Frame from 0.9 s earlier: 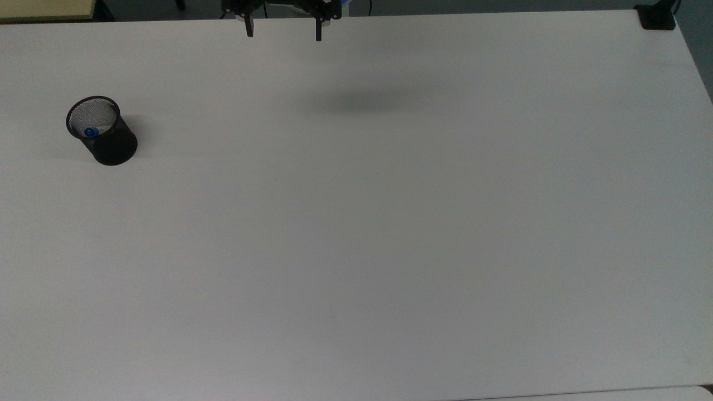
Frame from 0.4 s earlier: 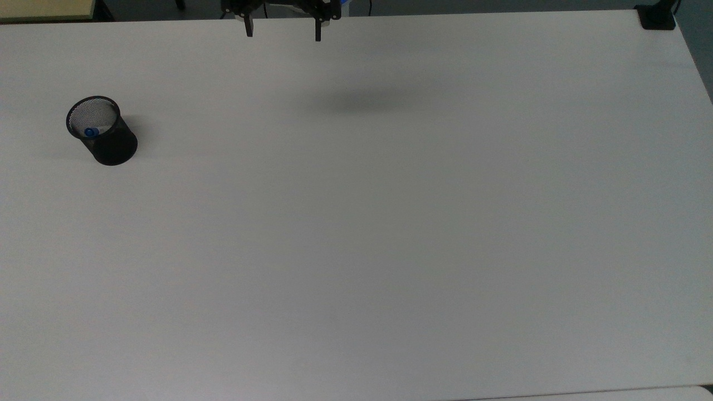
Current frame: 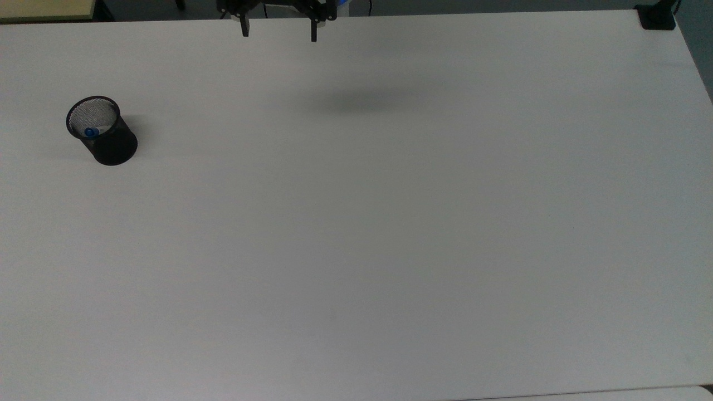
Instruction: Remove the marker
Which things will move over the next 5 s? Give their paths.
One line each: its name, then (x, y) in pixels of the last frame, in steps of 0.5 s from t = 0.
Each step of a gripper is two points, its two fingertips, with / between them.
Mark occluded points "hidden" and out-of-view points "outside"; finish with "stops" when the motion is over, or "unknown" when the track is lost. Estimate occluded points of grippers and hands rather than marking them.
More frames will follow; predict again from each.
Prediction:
white marker with blue cap: (107, 134) (107, 134) (107, 134) (107, 134) (107, 134) (106, 134) (92, 115) (102, 77) (152, 92) (176, 118) (195, 145)
gripper: (249, 35)/(310, 39) (176, 57)/(237, 61) (89, 95)/(149, 97) (67, 125)/(113, 128) (79, 131)/(103, 131) (86, 131)/(96, 131) (71, 116)/(83, 117) (75, 73)/(87, 73) (143, 96)/(154, 94) (167, 125)/(176, 125) (169, 133)/(198, 132)

